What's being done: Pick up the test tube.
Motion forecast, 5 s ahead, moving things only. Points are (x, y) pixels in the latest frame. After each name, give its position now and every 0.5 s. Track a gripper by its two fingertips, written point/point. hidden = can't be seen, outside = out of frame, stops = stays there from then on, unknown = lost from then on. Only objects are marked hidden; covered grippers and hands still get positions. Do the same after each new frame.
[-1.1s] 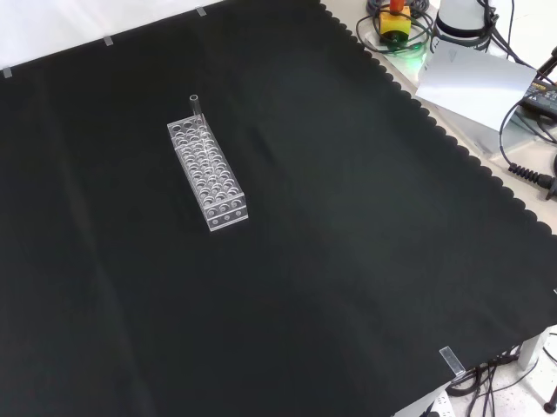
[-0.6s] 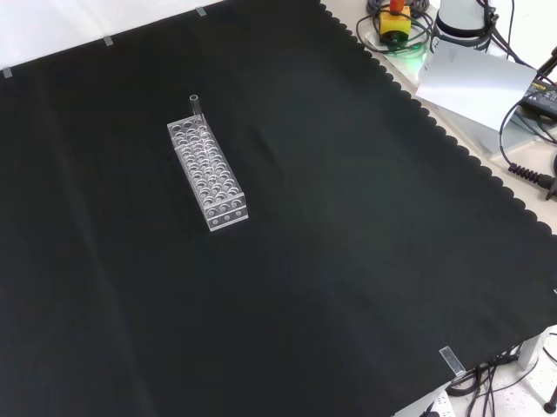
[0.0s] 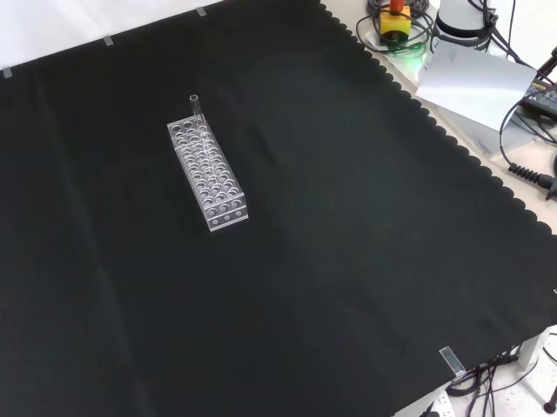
robot gripper: outside outside (167, 15)/(236, 34) (165, 47)/(229, 60) (164, 79)/(223, 87) (166, 96)/(224, 101) (171, 107)/(224, 109) (176, 111)/(219, 115) (191, 111)/(209, 113) (194, 109)/(206, 111) (189, 102)/(201, 105)

